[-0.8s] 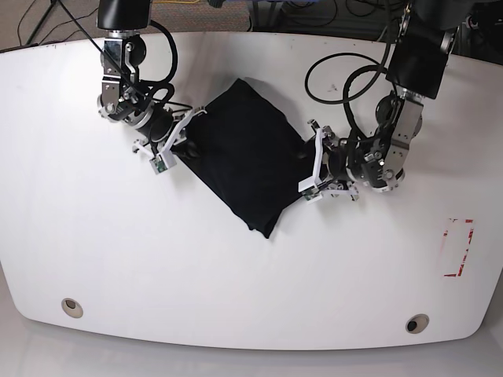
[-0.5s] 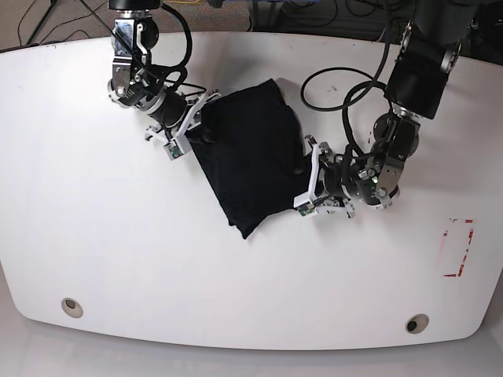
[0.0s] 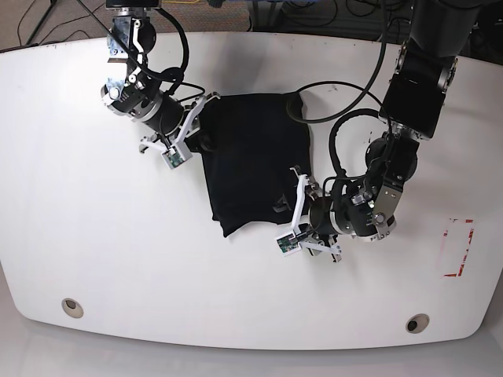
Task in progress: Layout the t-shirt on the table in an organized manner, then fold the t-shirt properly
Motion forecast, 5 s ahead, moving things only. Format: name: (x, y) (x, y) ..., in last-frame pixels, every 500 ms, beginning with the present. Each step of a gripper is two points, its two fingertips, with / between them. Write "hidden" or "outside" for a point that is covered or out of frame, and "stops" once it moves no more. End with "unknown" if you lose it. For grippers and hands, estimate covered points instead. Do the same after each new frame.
black t-shirt: (255, 160) (255, 160) (255, 160) (257, 160) (301, 154) (365, 147) (454, 138) (478, 126) (481, 132) (481, 138) (481, 139)
robot's left gripper: (286, 233)/(275, 212) (272, 203)/(260, 183) (257, 204)/(237, 190) (250, 174)/(232, 161) (305, 169)/(288, 156) (368, 153)/(355, 137) (461, 145)/(448, 130) (481, 134)/(468, 119) (495, 154)/(481, 140) (490, 177)/(476, 162) (483, 199)/(466, 184)
robot's right gripper: (212, 154)/(209, 156) (183, 173)/(180, 175) (134, 189)/(131, 190) (132, 188)/(128, 190) (133, 187)/(129, 188) (133, 187)/(129, 188) (133, 187)/(130, 188) (133, 187)/(130, 188) (133, 185)/(129, 187) (131, 191)/(128, 192) (128, 197)/(124, 199)

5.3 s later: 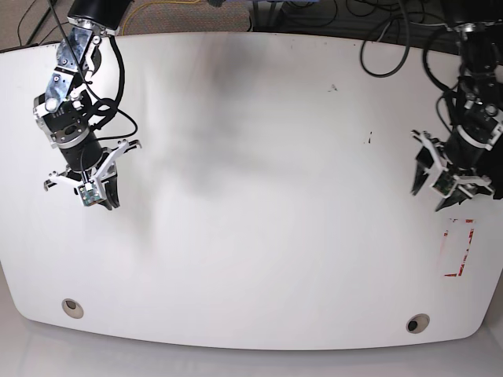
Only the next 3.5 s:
robot's left gripper: (432, 212)/(411, 199) (410, 168)/(387, 161) (391, 76)/(368, 71) (385, 9)/(362, 4) outside outside outside (363, 4)/(347, 2)
robot's right gripper: (116, 207)/(112, 209) (136, 168)/(133, 170) (143, 92)/(139, 93) (147, 30)/(144, 31) outside outside outside outside

